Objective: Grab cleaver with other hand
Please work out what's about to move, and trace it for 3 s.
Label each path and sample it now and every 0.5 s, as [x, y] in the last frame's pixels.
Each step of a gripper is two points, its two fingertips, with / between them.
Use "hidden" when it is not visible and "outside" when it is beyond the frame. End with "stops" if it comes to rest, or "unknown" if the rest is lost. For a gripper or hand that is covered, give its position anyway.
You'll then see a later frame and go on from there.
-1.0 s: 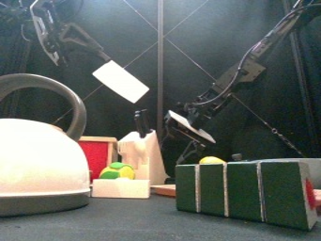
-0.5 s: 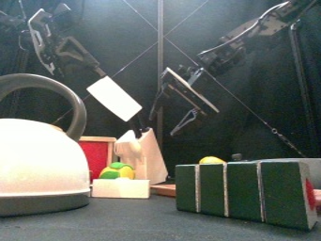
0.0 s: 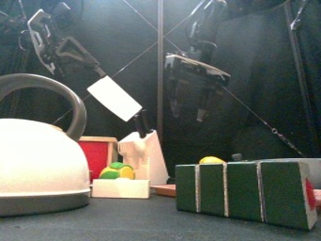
white cleaver with black handle: [110, 94] [119, 85] [127, 76] [134, 73] [140, 75] [147, 70] [147, 70]
robot's left gripper: [96, 66]/[94, 57] [95, 52]/[90, 41] [103, 48]/[98, 37] [118, 45]/[115, 32] [121, 51]/[119, 39] [118, 54]/[115, 43] [119, 63]/[113, 37]
robot's right gripper: [173, 109]/[197, 115] [156, 87]/[175, 101] [154, 58]/[163, 83] [154, 61]/[160, 85] [162, 75]/[162, 78] [173, 60]/[173, 62] [173, 66]/[173, 68]

